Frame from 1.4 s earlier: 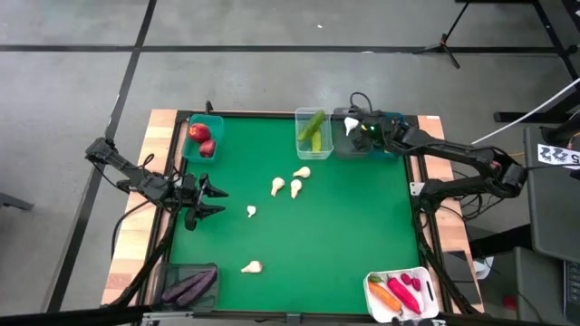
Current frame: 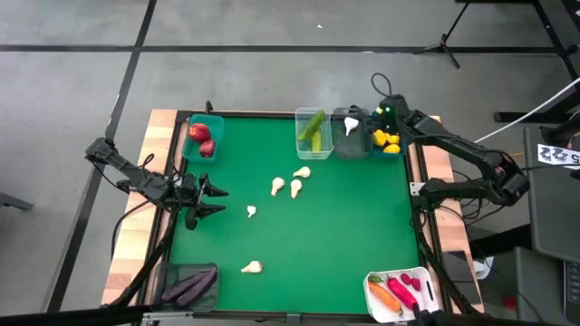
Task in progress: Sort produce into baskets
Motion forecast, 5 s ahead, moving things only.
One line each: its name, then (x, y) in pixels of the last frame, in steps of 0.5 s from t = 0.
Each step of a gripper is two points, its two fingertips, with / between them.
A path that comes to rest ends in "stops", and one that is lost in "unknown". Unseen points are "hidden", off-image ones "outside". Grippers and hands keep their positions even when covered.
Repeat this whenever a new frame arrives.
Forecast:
cream garlic bulb: (303, 172) (303, 172) (303, 172) (303, 172) (303, 172) (303, 172) (303, 173) (304, 167) (326, 144) (348, 123) (347, 141)
robot's right gripper: (369, 120)/(386, 117) (334, 143)/(340, 132) (307, 178)/(309, 160) (303, 181)/(305, 165) (300, 177)/(304, 164) (302, 174)/(304, 167) (302, 173)/(304, 168) (302, 169)/(303, 164) (331, 134)/(334, 130) (352, 121)/(356, 120) (350, 122)/(360, 119)

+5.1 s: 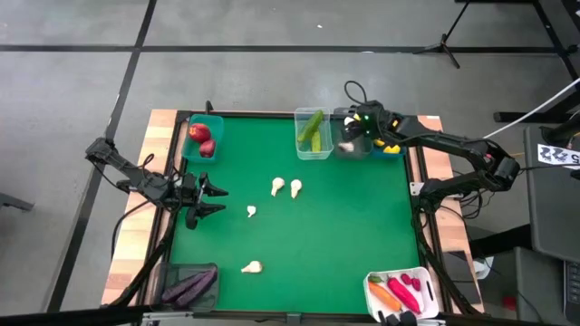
cream garlic bulb: (295, 187) (295, 187) (295, 187) (296, 187) (296, 187) (296, 187) (296, 183) (296, 177) (296, 173) hidden hidden
robot's right gripper: (349, 123)/(360, 119) (321, 146)/(326, 140) (304, 182)/(308, 170) (288, 197)/(294, 183) (289, 189)/(300, 175) (289, 189)/(302, 175) (292, 188)/(300, 179) (288, 193)/(293, 186) (296, 166)/(302, 158) (335, 125)/(344, 121) (347, 119)/(357, 117)

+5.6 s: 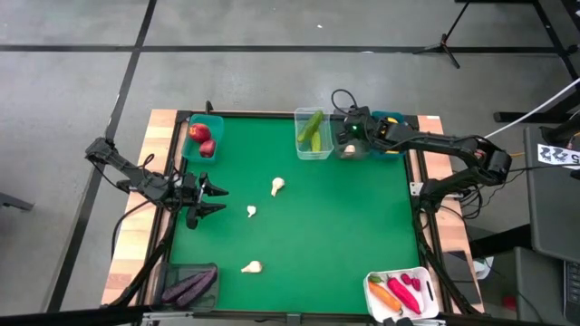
cream garlic bulb: (277, 186) (277, 186) (277, 186) (277, 186) (277, 186) (277, 186) (277, 185) (277, 183) (280, 177) (282, 172) (300, 154)
robot's right gripper: (347, 123)/(358, 120) (337, 126)/(352, 122) (311, 138)/(321, 131) (284, 175)/(290, 159) (272, 194)/(273, 177) (272, 184)/(276, 169) (275, 190)/(279, 175) (274, 189)/(278, 176) (274, 188)/(276, 182) (278, 179)/(280, 171) (297, 158)/(300, 148)

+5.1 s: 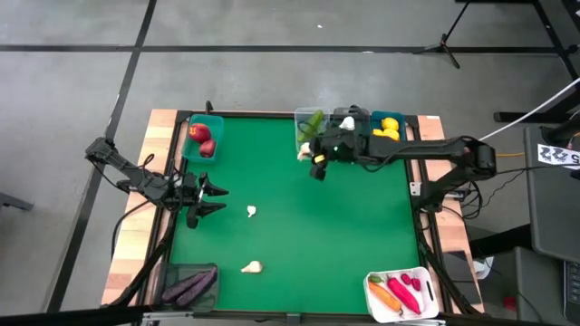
cream garlic bulb: (304, 150) (341, 133) hidden hidden hidden hidden (359, 128) stops
robot's right gripper: (303, 154)/(306, 144) (339, 135)/(344, 128) (356, 125)/(363, 120) (357, 127)/(366, 121) (349, 130)/(360, 122) (331, 142)/(335, 135) (297, 178)/(297, 163) (262, 211)/(263, 192) (244, 217)/(246, 200) stops

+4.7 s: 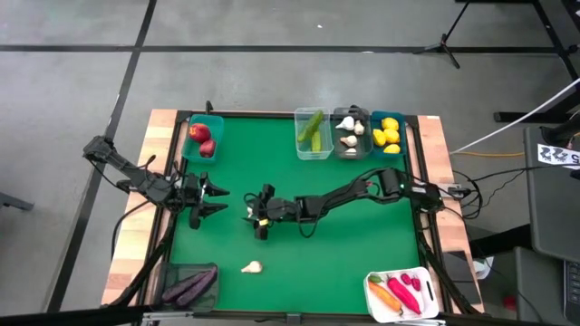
small white garlic bulb: (251, 211) (251, 211) (251, 212) (252, 205) (254, 194) hidden hidden hidden hidden (378, 150) (377, 150)
robot's right gripper: (242, 217)/(245, 202) (245, 219)/(249, 205) (246, 219)/(250, 206) (246, 215)/(248, 208) (248, 200)/(250, 192) (262, 165)/(264, 157) (305, 125)/(309, 118) (354, 114)/(360, 108) (382, 116)/(389, 114) (380, 122)/(392, 119) (368, 110)/(380, 106)

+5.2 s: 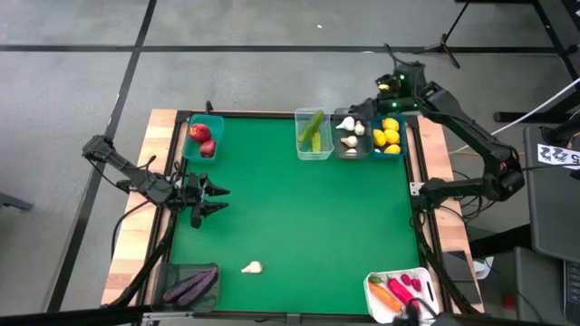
cream garlic bulb: (253, 267) (253, 267) (253, 267) (253, 267) (253, 267) (253, 267) (253, 267) (252, 264) (250, 261) (255, 247) (260, 233)
robot's right gripper: (354, 108)/(362, 105) (320, 145)/(321, 135) (288, 209)/(285, 192) (264, 250)/(259, 233) (248, 265)/(243, 249) (250, 278)/(243, 254) (249, 279)/(244, 257) (249, 273)/(245, 254) (248, 268)/(247, 259) (247, 264)/(246, 255) (252, 243)/(250, 233)

